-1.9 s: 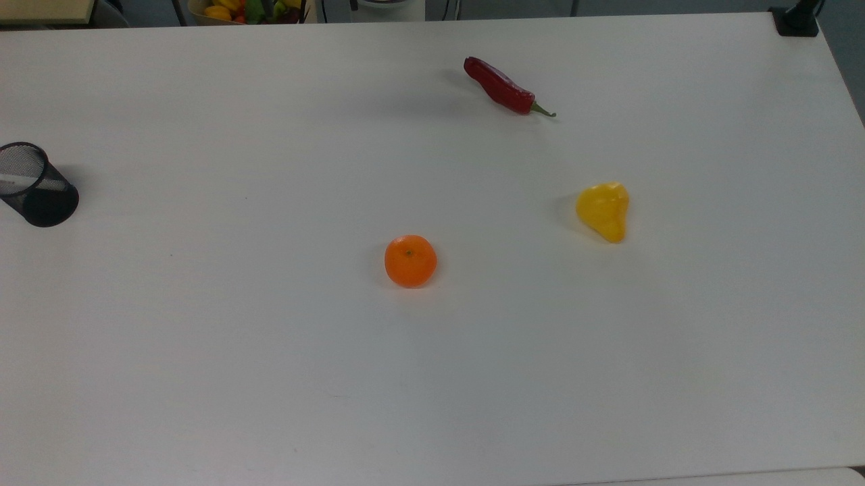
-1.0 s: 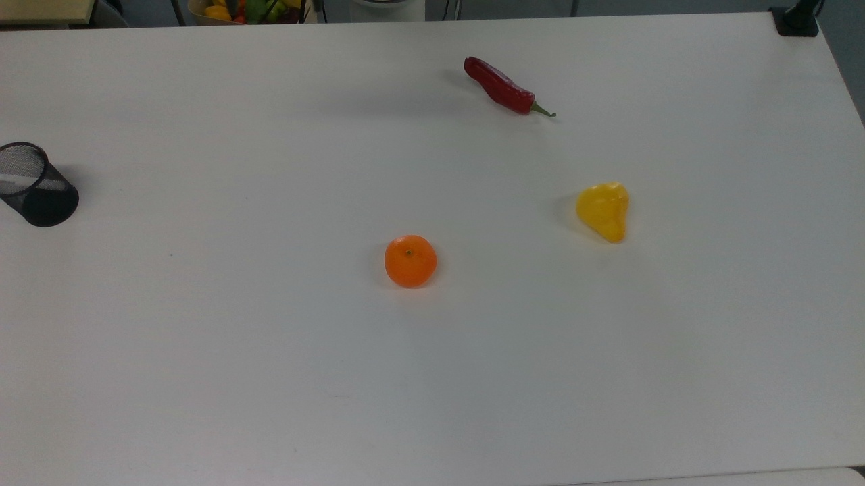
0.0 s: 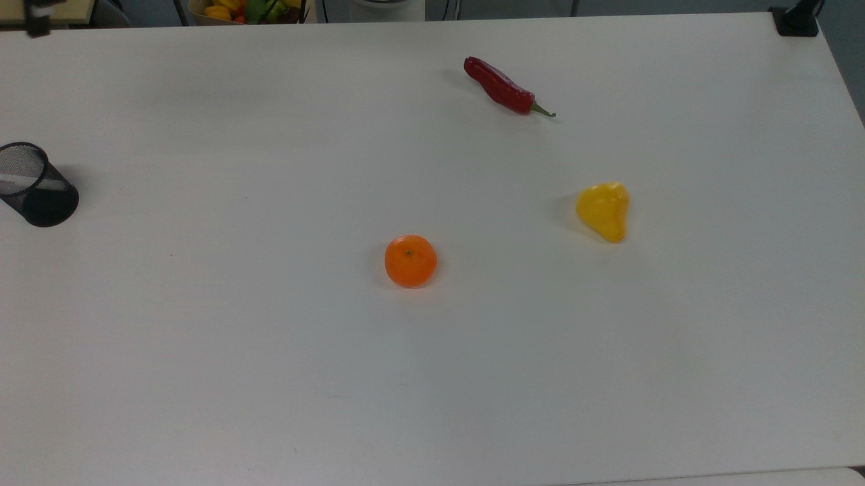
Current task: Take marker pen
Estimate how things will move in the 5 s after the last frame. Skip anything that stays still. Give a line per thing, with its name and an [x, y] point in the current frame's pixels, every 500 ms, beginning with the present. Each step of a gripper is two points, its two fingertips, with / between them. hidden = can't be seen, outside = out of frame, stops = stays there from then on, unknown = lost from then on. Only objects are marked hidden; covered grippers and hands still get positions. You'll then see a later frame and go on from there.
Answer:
white marker pen with blue cap: [18, 180] [18, 180] [18, 180] [18, 180] [18, 180] [18, 180] [16, 176] [7, 164] hidden [3, 100] [117, 99]
black two-finger gripper: [27, 0]/[38, 35] [0, 27]/[3, 78] outside [11, 136]/[5, 175] [10, 144]/[4, 176] [8, 160]/[4, 174] [6, 162]/[3, 170] outside outside outside [107, 105]/[120, 113]

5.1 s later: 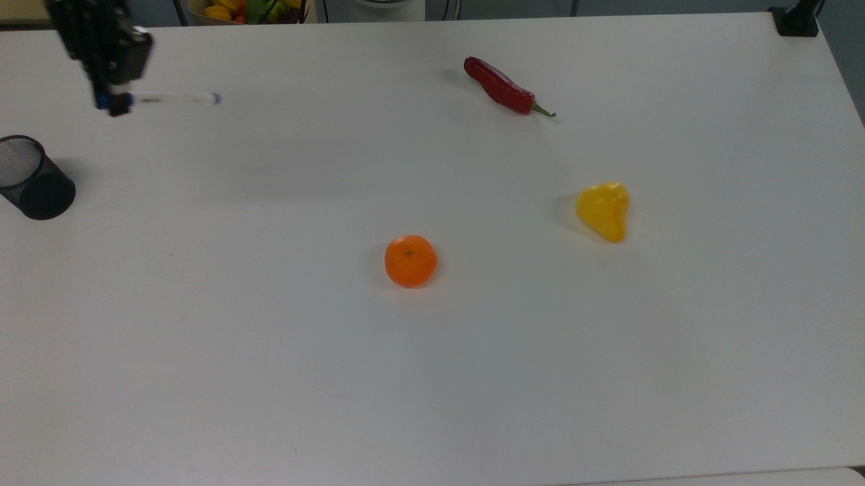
white marker pen with blue cap: [157, 99] [314, 102] [396, 100] [418, 127] [434, 161] [449, 160] [456, 154] [474, 159] [484, 162] [485, 162] [477, 163]
black two-finger gripper: [107, 105]/[120, 113] [283, 128]/[301, 131] [390, 137]/[408, 135] [422, 167]/[438, 164] [438, 202]/[453, 199] [452, 200]/[467, 198] [456, 195]/[473, 192] [440, 195]/[486, 188] [412, 164]/[478, 156] [373, 100]/[446, 94] outside

